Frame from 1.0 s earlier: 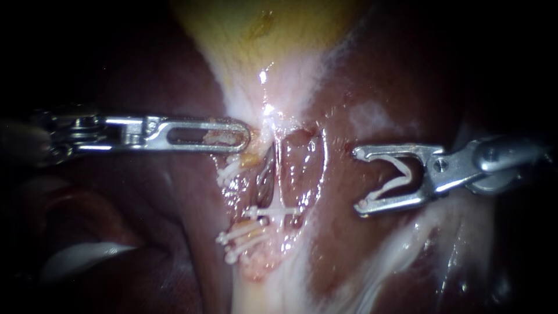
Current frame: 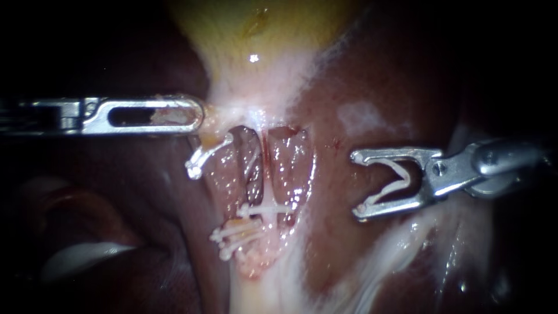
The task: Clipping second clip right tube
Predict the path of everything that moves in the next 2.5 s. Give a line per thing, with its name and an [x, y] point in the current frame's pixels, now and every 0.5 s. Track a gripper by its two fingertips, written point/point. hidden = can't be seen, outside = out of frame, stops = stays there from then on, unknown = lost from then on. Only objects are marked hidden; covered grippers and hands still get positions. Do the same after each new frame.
white surgical clip: [385, 182] [344, 183] [304, 184] [288, 191] [271, 198] [258, 204]
right gripper: [352, 156]/[356, 214] [318, 160]/[315, 211] [284, 164]/[275, 208] [265, 176]/[259, 211] [246, 188]/[243, 214] [231, 197]/[230, 217]

